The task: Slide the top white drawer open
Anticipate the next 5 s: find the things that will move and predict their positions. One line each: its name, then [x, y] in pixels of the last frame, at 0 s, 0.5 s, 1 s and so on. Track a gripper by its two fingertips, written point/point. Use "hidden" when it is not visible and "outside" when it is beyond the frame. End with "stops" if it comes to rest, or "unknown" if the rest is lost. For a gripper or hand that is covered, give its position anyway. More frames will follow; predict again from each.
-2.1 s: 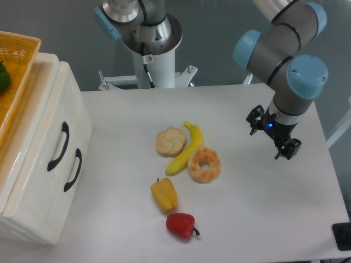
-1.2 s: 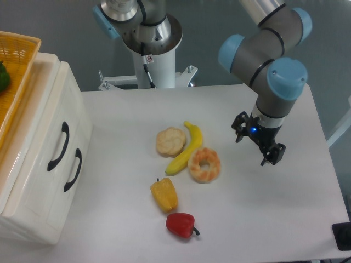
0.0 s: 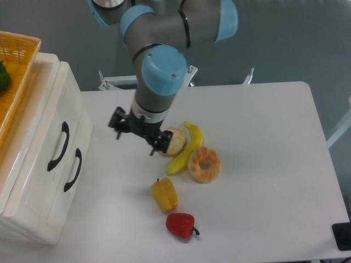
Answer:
gripper: [150, 151]/[118, 137] [123, 154]/[90, 142] [111, 153]/[78, 141] [103, 152]/[70, 140] [99, 153]/[66, 141] [94, 156]/[61, 144] [92, 157]/[59, 146] [94, 157]/[61, 145] [94, 156]/[62, 144] [96, 156]/[63, 144] [98, 157]/[65, 145]

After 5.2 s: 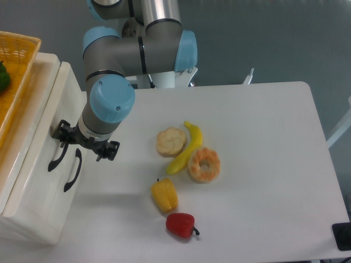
white drawer with black handle: [27, 145] [29, 145] [30, 145] [31, 145] [35, 146] [41, 146] [47, 147] [55, 148] [63, 149] [71, 150] [72, 150]
gripper: [98, 157]/[65, 145] [98, 157]/[65, 144] [102, 158]/[69, 145] [102, 158]/[69, 145] [106, 159]/[73, 146] [114, 159]/[82, 147] [122, 160]/[90, 149] [132, 161]/[100, 150] [141, 162]/[108, 151] [150, 162]/[117, 151] [148, 161]/[116, 151]

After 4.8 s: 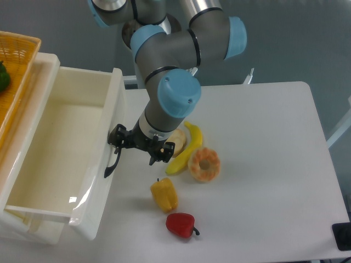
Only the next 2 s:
gripper: [150, 161]/[118, 151] [146, 161]/[115, 151] [155, 163]/[122, 152] [200, 171]/[166, 159] [232, 170]/[203, 152]

